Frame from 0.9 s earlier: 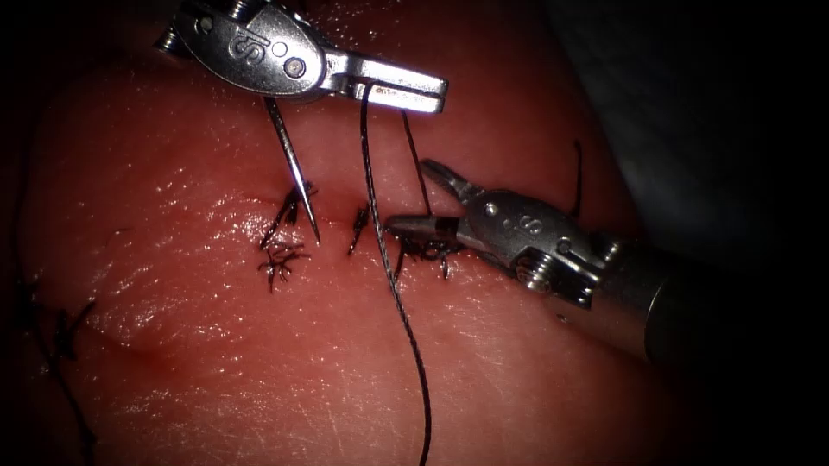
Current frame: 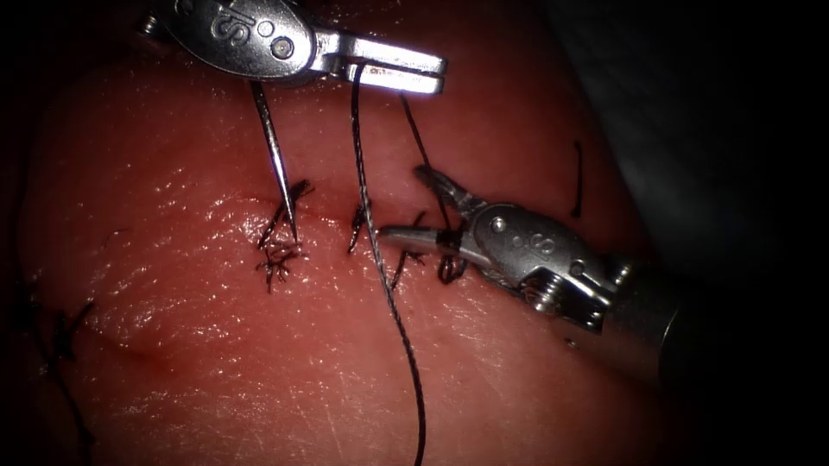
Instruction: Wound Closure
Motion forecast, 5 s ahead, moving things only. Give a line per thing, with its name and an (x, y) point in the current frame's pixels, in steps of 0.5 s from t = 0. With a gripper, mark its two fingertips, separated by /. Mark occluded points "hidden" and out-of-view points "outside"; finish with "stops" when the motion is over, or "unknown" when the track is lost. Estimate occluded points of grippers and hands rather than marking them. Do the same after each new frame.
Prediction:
curved suture needle: (271, 145) (261, 144) (256, 145) (265, 150) (265, 152) (267, 153) (265, 154) (261, 159) (249, 181) (231, 214) (214, 246)
black suture thread: (370, 223) (360, 220) (352, 218) (358, 223) (358, 224) (361, 225) (359, 225) (354, 230) (309, 203) (237, 154) (165, 104)
right gripper: (417, 168)/(380, 233) (403, 166)/(367, 230) (391, 164)/(355, 227) (383, 159)/(348, 224) (368, 167)/(343, 209) (370, 175)/(359, 194) (390, 160)/(365, 202) (484, 143)/(448, 204) (558, 137)/(520, 196) (586, 134)/(544, 190) (613, 130)/(568, 185)

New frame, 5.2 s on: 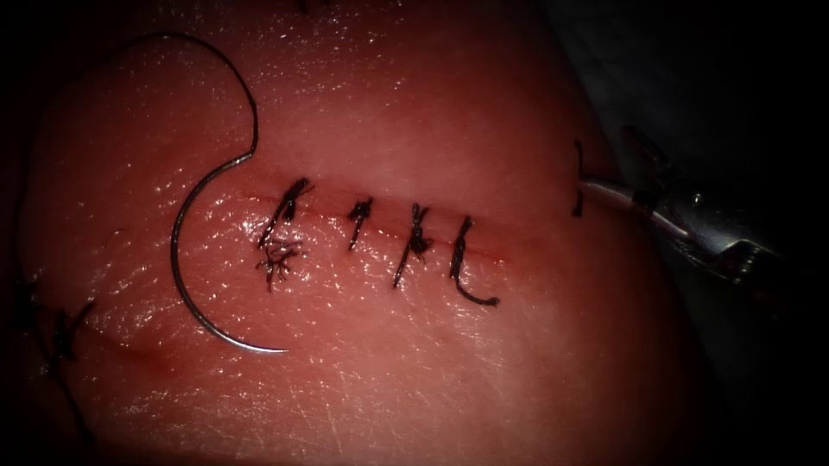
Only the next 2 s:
left gripper: outside outside (446, 423)/(430, 464) (429, 391)/(412, 444) (416, 368)/(399, 427)

